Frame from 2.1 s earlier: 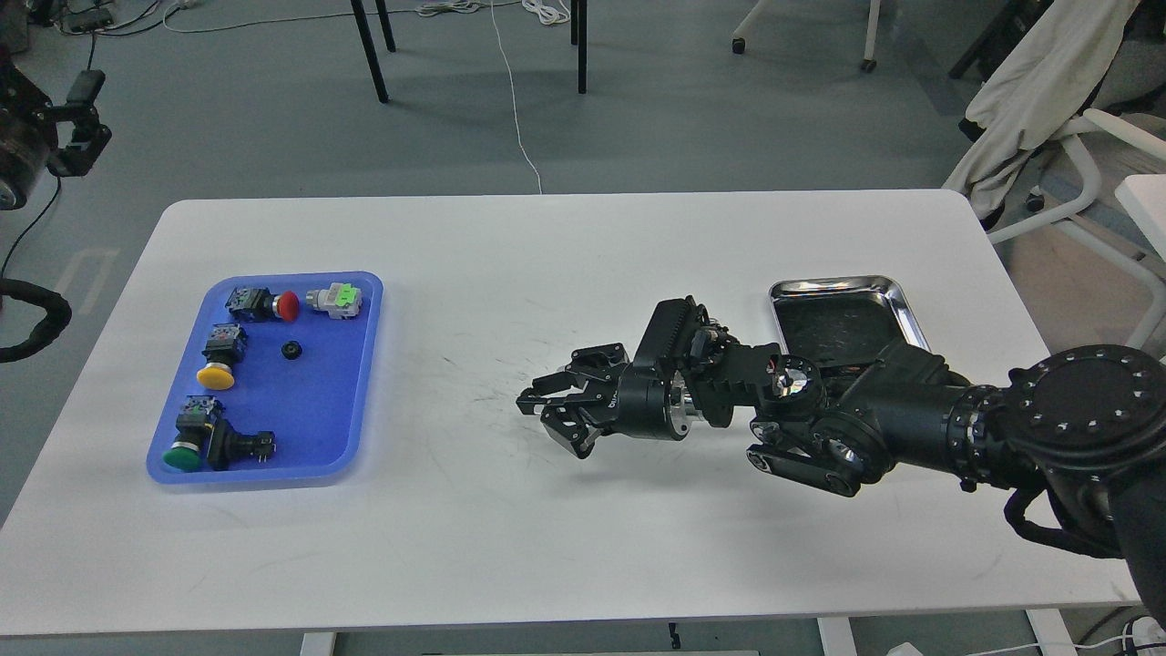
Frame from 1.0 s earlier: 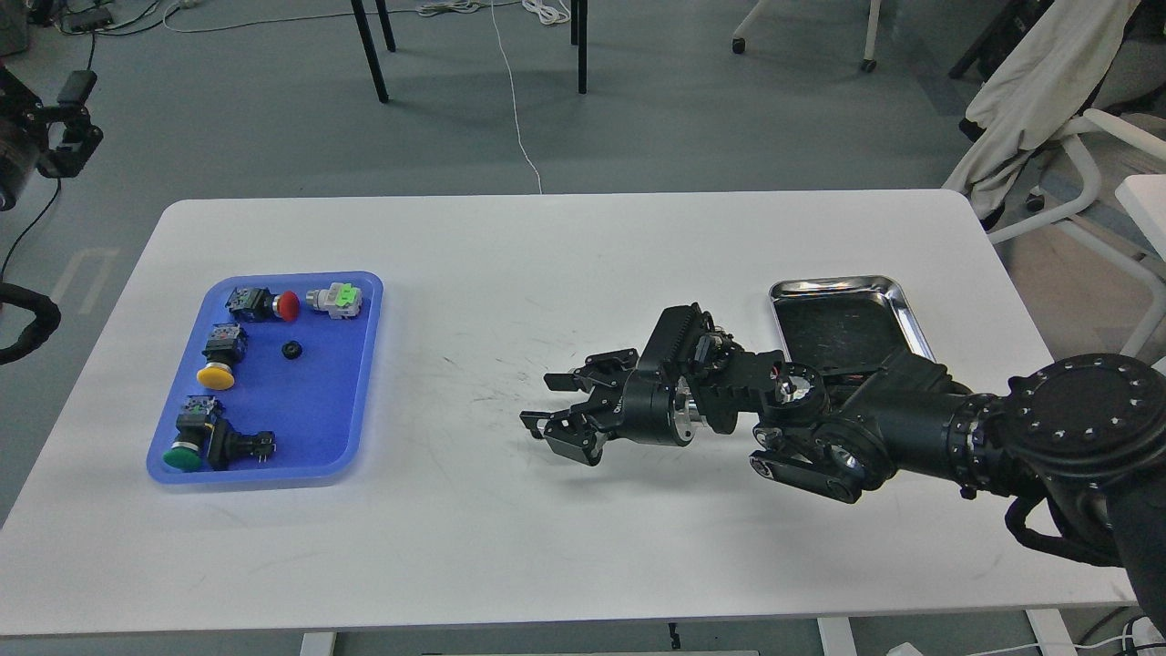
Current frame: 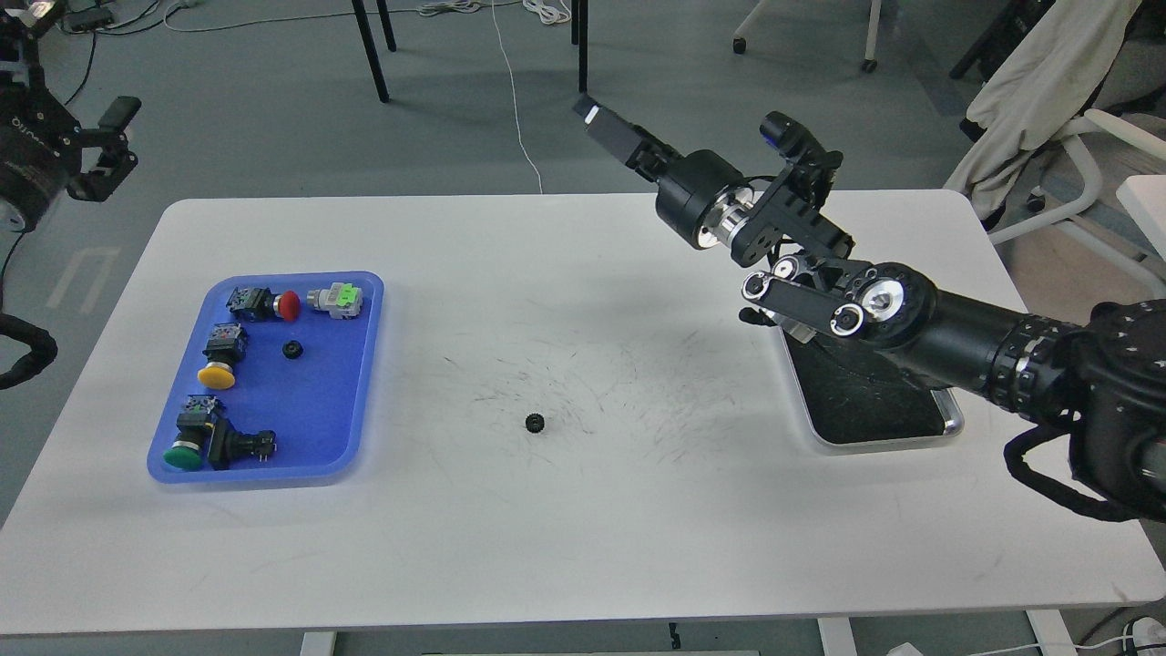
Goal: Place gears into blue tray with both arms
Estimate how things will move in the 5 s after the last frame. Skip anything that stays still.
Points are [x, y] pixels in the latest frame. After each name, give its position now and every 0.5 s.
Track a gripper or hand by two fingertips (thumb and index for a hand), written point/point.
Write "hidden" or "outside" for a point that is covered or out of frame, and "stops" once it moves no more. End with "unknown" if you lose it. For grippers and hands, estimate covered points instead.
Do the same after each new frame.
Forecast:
left robot hand: [133, 102]/[55, 11] [213, 147]/[167, 59] [312, 225]/[310, 158] [365, 260]/[387, 229] [408, 278]/[443, 277] [454, 302]/[498, 331] [515, 348]/[550, 409] [532, 357]/[563, 418] [538, 379]/[559, 431] [541, 393]/[556, 431] [535, 399]/[550, 435]
right robot hand: [598, 128]/[578, 104] [806, 80]/[791, 10] [941, 118]/[959, 34] [951, 149]/[983, 65] [958, 164]/[988, 79] [964, 178]/[992, 93] [962, 184]/[989, 102] [965, 185]/[990, 102] [964, 189]/[985, 109] [961, 192]/[979, 114] [960, 194]/[975, 118]
robot's left gripper: [54, 9]/[127, 94] [183, 71]/[224, 154] [310, 154]/[313, 218] [400, 313]/[366, 318] [476, 392]/[440, 366] [492, 316]/[453, 298] [554, 412]/[522, 356] [568, 422]/[539, 366] [554, 426]/[534, 375] [556, 433]/[542, 399] [550, 434]/[536, 401]
robot's right gripper: [570, 121]/[614, 144] outside/[842, 65] [968, 37]/[948, 112] [984, 95]/[957, 170] [985, 91]/[955, 168] [1002, 92]/[973, 170] [998, 103]/[972, 179] [1000, 105]/[976, 181] [995, 107]/[973, 182] [988, 114]/[969, 188] [989, 116]/[970, 190]

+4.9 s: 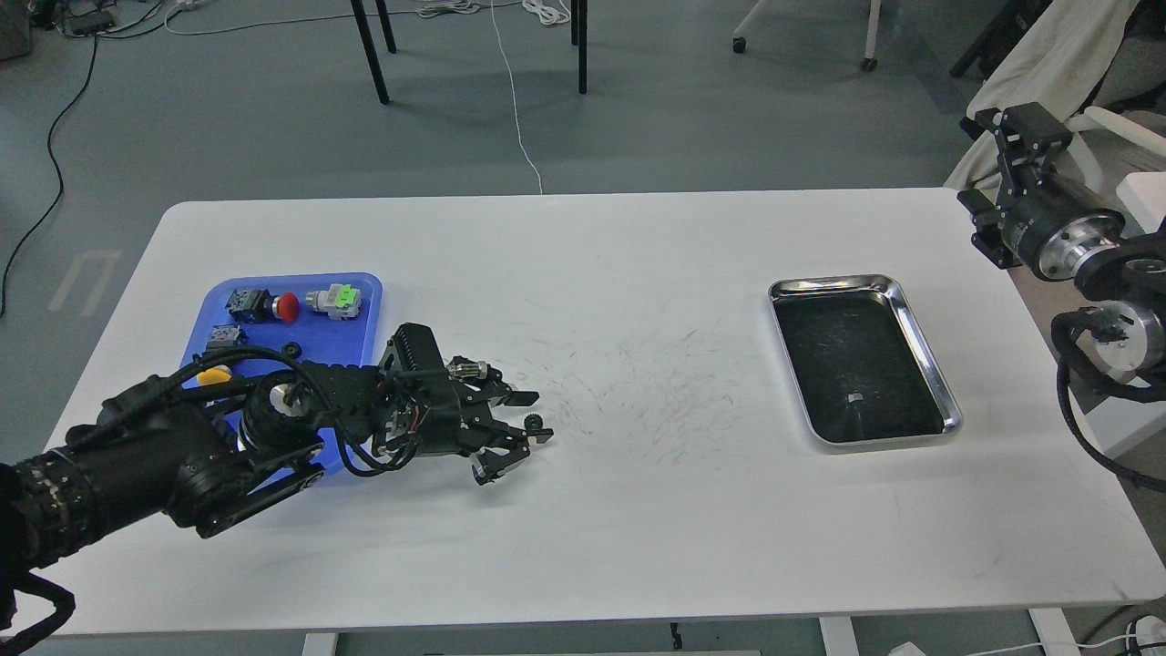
small black gear: [534, 423] [534, 423] [532, 421] [507, 399] [423, 367] [343, 364] [296, 361] [288, 374] [284, 387] stops
left robot hand: [537, 397]/[552, 434] [530, 405]/[545, 437] [530, 403]/[541, 424] [506, 382]/[515, 398] [422, 350]/[432, 365] [342, 346]/[352, 362] [296, 344]/[305, 359] [285, 359]/[297, 373] [280, 370]/[293, 385] [276, 370]/[290, 394] [220, 274]/[252, 298]
right robot hand: [960, 193]/[977, 117] [958, 197]/[971, 120] [960, 198]/[970, 122] [960, 201]/[968, 123] [956, 201]/[967, 126] [944, 203]/[966, 130] [940, 204]/[963, 128] stops
robot's left gripper: [553, 436]/[539, 403] [544, 439]/[533, 414] [543, 427]/[540, 420] [521, 406]/[519, 401] [407, 337]/[406, 334] [328, 353]/[327, 351] [306, 358]/[304, 355] [300, 378]/[297, 374] [294, 389]/[284, 376] [294, 397]/[277, 374] [250, 299]/[220, 277]
robot's right gripper: [989, 116]/[970, 189] [985, 119]/[968, 192] [984, 120]/[969, 193] [983, 125]/[969, 197] [980, 125]/[966, 197] [961, 128]/[949, 198] [958, 129]/[948, 199] [958, 132]/[948, 201] stops

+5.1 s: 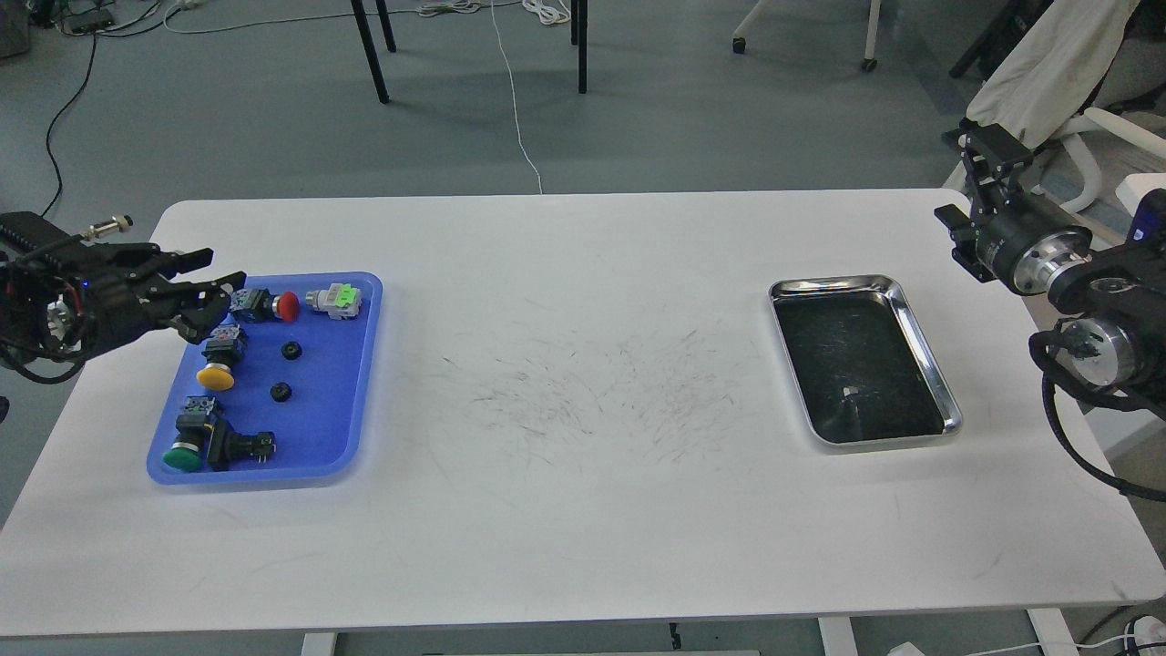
left robot hand: [210, 255]/[244, 279] [206, 190]/[221, 170] [196, 139]/[190, 101] [194, 106]/[152, 42] [184, 120]/[119, 33] [170, 113]/[92, 24] [193, 129]/[102, 47] [193, 145]/[100, 67] [220, 148]/[136, 66] [254, 196]/[190, 114] [226, 174]/[152, 92]
right robot hand: [936, 211]/[958, 133] [931, 211]/[953, 133] [934, 200]/[955, 122] [939, 185]/[961, 107] [946, 175]/[970, 94] [952, 166]/[982, 85] [960, 144]/[1005, 59] [960, 144]/[1007, 60] [953, 153]/[997, 69] [954, 146]/[1002, 63] [961, 128]/[1015, 41]
robot's left gripper: [247, 274]/[215, 254] [221, 170]/[191, 176] outside/[154, 55] outside/[156, 50] [113, 39]/[181, 116] [151, 57]/[213, 135] [104, 52]/[187, 125] [106, 76]/[191, 145] [136, 73]/[215, 145] [196, 126]/[255, 199] [146, 95]/[217, 168]
robot's right gripper: [954, 137]/[945, 206] [949, 138]/[940, 207] [952, 130]/[941, 199] [954, 120]/[941, 191] [978, 96]/[955, 169] [993, 82]/[965, 157] [1016, 59]/[970, 136] [1018, 60]/[972, 137] [1006, 69]/[962, 145] [1011, 63]/[965, 139] [1026, 41]/[972, 121]

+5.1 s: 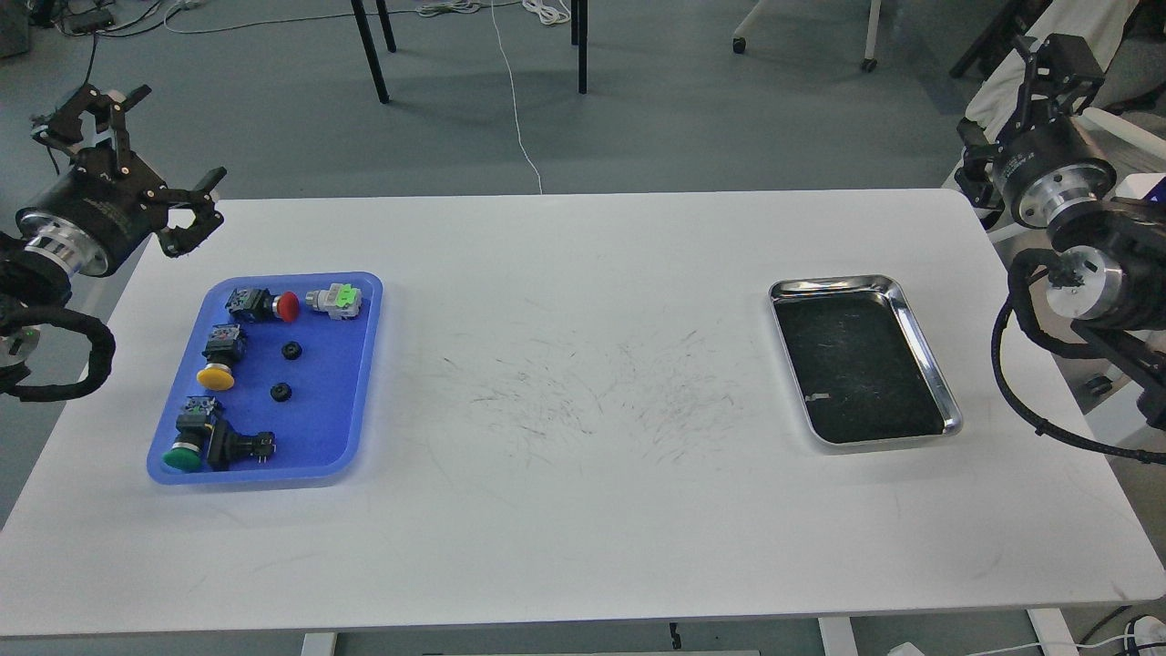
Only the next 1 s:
left robot hand: [222, 171]/[148, 89] [231, 166]/[154, 86] [249, 162]/[175, 86]
robot's left gripper: [145, 95]/[217, 167] [127, 77]/[206, 148] [173, 93]/[246, 160]

